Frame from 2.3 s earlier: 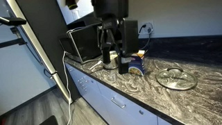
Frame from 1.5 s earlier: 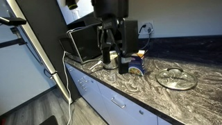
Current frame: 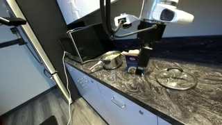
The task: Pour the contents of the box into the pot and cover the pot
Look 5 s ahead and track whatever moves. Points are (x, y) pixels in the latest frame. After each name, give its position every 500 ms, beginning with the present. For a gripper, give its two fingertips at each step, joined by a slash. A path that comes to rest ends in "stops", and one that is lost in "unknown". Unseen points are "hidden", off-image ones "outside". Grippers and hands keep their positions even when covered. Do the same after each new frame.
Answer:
gripper: (139, 74)/(140, 64) (135, 70)/(141, 59) (144, 62)/(154, 53) (148, 66)/(161, 59) (143, 71)/(154, 64) (140, 71)/(150, 64) (140, 72)/(149, 65) (137, 72)/(145, 65) (135, 72)/(143, 65) (136, 71)/(140, 68) (135, 71)/(137, 69)

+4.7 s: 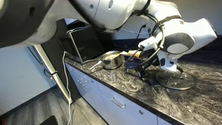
blue pasta box: (134, 64) (132, 63) (125, 52) (123, 51) (121, 51) (119, 50) (121, 52) (120, 50) (117, 50) (115, 50) (114, 49)
gripper: (136, 71)/(139, 68) (134, 69)/(137, 67) (128, 60)/(131, 58) (123, 54)/(126, 51) (119, 54)/(123, 52) (122, 55)/(126, 53) (123, 55)/(127, 53) (122, 51)/(126, 49) (119, 50)/(123, 48) (117, 50)/(121, 47) (113, 48)/(117, 46)

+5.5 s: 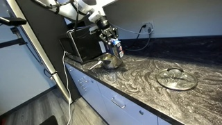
blue pasta box: (113, 49) (114, 49) (113, 48) (113, 48) (113, 47) (113, 47) (113, 46) (113, 46) (113, 45) (115, 44) (117, 42)
gripper: (113, 47)/(117, 45) (114, 47)/(118, 45) (114, 46)/(118, 44) (113, 45)/(117, 43) (112, 45)/(116, 43) (112, 44)/(116, 42) (112, 43)/(116, 41) (111, 43)/(115, 40) (112, 43)/(115, 40) (115, 43)/(119, 40) (117, 40)/(121, 38)

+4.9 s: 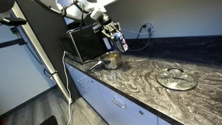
blue pasta box: (117, 43) (117, 41) (122, 43) (125, 46) (126, 50) (131, 51) (136, 54) (140, 56) (141, 56) (143, 57) (144, 57)
gripper: (117, 41)/(121, 39) (118, 40)/(122, 38) (123, 42)/(128, 39) (128, 48)/(132, 46) (129, 54)/(133, 52) (132, 57)/(136, 54) (138, 59)/(142, 57) (141, 61)/(145, 59) (142, 61)/(147, 59) (142, 64)/(152, 59) (148, 64)/(159, 57)

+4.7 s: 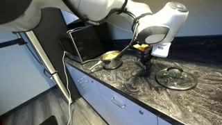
gripper: (144, 65)/(155, 59) (150, 63)/(161, 55) (152, 67)/(162, 57) (132, 72)/(139, 61) (115, 64)/(119, 54) (112, 60)/(113, 52) (96, 53)/(93, 48) (89, 50)/(83, 48) (90, 52)/(83, 49) (91, 53)/(84, 50) (90, 57)/(82, 55)

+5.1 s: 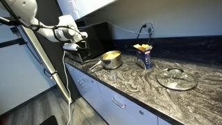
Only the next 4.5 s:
white plastic spoon: (96, 65) (96, 65) (96, 65) (96, 65) (96, 65) (96, 65) (95, 64) (95, 63) (95, 59) (95, 53)
gripper: (90, 57)/(83, 56) (91, 59)/(84, 58) (94, 60)/(88, 59) (95, 62)/(90, 61) (96, 64)/(90, 63) (96, 66)/(91, 64) (95, 66)/(93, 66) (94, 65)/(94, 65) (93, 59)/(92, 58) (92, 53)/(91, 53)

